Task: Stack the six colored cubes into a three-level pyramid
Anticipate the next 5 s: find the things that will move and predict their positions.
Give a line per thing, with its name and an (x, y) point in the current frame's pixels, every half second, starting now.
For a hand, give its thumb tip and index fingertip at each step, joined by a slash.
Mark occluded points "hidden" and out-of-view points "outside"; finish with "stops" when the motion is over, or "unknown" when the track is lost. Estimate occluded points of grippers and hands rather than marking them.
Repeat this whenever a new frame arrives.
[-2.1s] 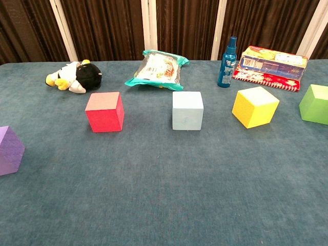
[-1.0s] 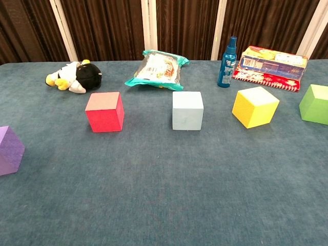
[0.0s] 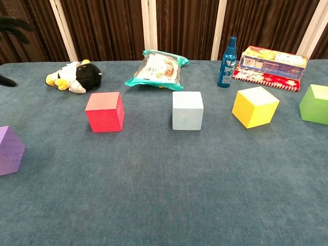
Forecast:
red cube: (105, 112) (105, 112) (105, 112) (105, 112) (107, 111) (118, 107) (136, 102) (146, 103) (150, 107) (143, 110) (144, 110)
left robot hand: (16, 85)/(28, 43) (50, 91)/(60, 61) (72, 104)/(81, 79) (89, 113)/(96, 89) (100, 115)/(105, 92) (118, 111)/(121, 87) (138, 105)/(140, 81) (147, 105)/(147, 81) (148, 109)/(148, 86) (138, 114)/(138, 91) (141, 115)/(140, 92)

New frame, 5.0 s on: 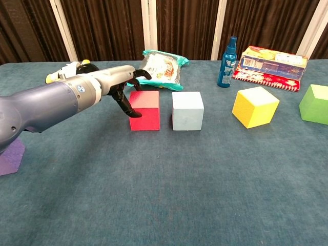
red cube: (144, 110) (151, 108) (155, 110) stops
left robot hand: (141, 115)/(140, 92) (148, 112)/(147, 88) (153, 116)/(151, 92) (156, 116)/(154, 92) (157, 116)/(155, 92) (154, 122)/(154, 93) (151, 123)/(154, 84) (145, 111)/(151, 70) (132, 105)/(140, 63) (129, 108)/(137, 68) (129, 99)/(137, 57)

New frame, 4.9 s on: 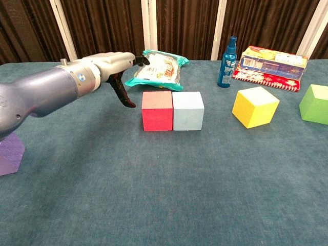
left robot hand: (135, 106)/(142, 66) (116, 86)/(125, 39) outside outside outside outside outside outside outside outside outside
right robot hand: outside outside outside (274, 85)/(257, 40) (266, 104)/(247, 63) (264, 115)/(246, 76) (261, 118)/(245, 81) (250, 115)/(235, 79) (246, 111)/(232, 75) (252, 111)/(238, 77) (253, 109)/(237, 79)

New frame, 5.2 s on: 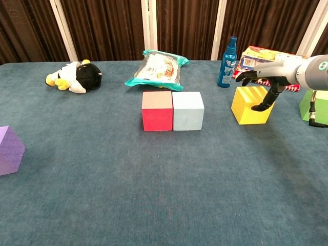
yellow cube: (252, 105) (253, 105) (244, 102) (235, 104) (230, 105) (224, 106) (219, 106) (216, 108) stops
right robot hand: (252, 108)/(237, 80) (251, 105)/(237, 77) (242, 103)/(228, 73) (233, 105)/(217, 75) (226, 107)/(212, 77) (220, 107)/(206, 78) (214, 107)/(201, 78) (210, 108)/(198, 80) stops

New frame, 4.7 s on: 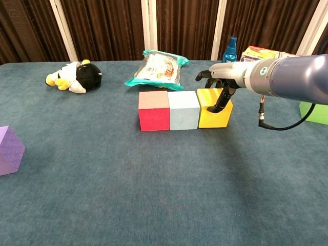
red cube: (154, 111) (154, 111) (154, 111) (154, 111) (154, 111) (154, 111) (154, 111) (154, 111) (150, 111) (147, 111) (147, 111)
light blue cube: (183, 110) (183, 110) (183, 110) (183, 110) (183, 110) (183, 110) (183, 110) (183, 110) (180, 111) (176, 112) (176, 112)
yellow cube: (214, 108) (215, 109) (215, 108) (215, 108) (215, 108) (215, 108) (215, 108) (215, 108) (210, 109) (206, 111) (206, 111)
right robot hand: (208, 109)/(196, 80) (210, 110)/(198, 81) (210, 112)/(198, 82) (218, 113)/(206, 82) (238, 113)/(226, 80) (259, 129)/(243, 96) (254, 137)/(238, 104) (250, 139)/(234, 106) (242, 141)/(228, 108) (239, 140)/(226, 106) (250, 125)/(237, 89)

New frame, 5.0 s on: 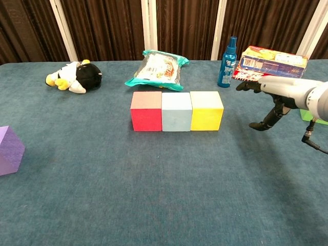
right robot hand: (250, 125)/(237, 89) (226, 111)/(215, 71) (195, 117)/(189, 75) (178, 113)/(176, 70) (173, 115)/(172, 73) (172, 116)/(171, 74) (173, 118)/(172, 77) (173, 119)/(172, 78) (175, 120)/(175, 80) stops

